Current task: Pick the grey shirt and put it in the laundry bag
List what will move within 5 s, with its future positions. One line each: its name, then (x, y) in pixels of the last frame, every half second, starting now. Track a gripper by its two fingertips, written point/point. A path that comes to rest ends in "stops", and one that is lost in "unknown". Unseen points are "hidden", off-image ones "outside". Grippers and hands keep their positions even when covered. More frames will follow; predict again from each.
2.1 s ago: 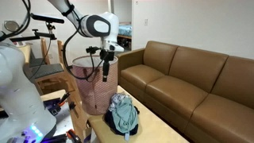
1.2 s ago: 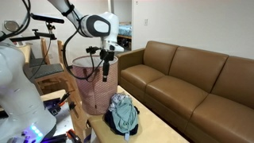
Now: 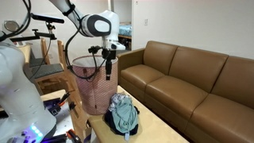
grey-green shirt: (125, 116) (125, 116) (125, 116) (125, 116) (125, 116) (125, 116) (127, 117) (127, 115) (128, 113) (131, 108) (132, 105)
gripper: (108, 80)/(108, 75) (118, 83)/(116, 78) (125, 93)/(121, 88) (125, 100)/(121, 95) (125, 106)/(120, 101) (130, 111)/(125, 106) (131, 112)/(129, 109) (130, 108)/(130, 107) (128, 102)/(128, 101) (129, 90)/(129, 89) (132, 88)/(132, 88)

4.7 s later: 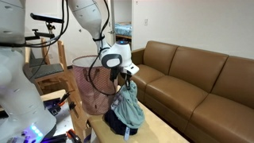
grey-green shirt: (131, 107) (134, 103) (140, 94) (146, 85) (151, 75) (145, 75) (136, 72) (129, 74) (123, 82) (119, 77) (116, 68)
gripper: (129, 90)/(129, 89) (138, 82)/(138, 81) (153, 70)/(153, 70) (157, 64)/(156, 63) (154, 43)/(153, 43) (149, 43)/(149, 44) (136, 43)/(135, 43) (131, 49)/(130, 49) (113, 55)/(112, 55) (113, 51)/(112, 51) (102, 37)/(101, 37)

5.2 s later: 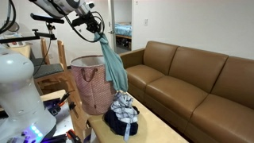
grey-green shirt: (115, 66) (113, 57) (101, 44) (88, 37) (89, 47) (99, 64) (96, 77) (94, 81) (94, 83) hidden hidden
gripper: (101, 36)/(100, 36) (101, 26)/(101, 26) (85, 0)/(85, 1) outside (87, 10)/(87, 11) (97, 35)/(96, 36) (96, 54)/(95, 54) (95, 63)/(95, 63) (99, 59)/(95, 59) (103, 55)/(95, 56) (108, 49)/(101, 50)

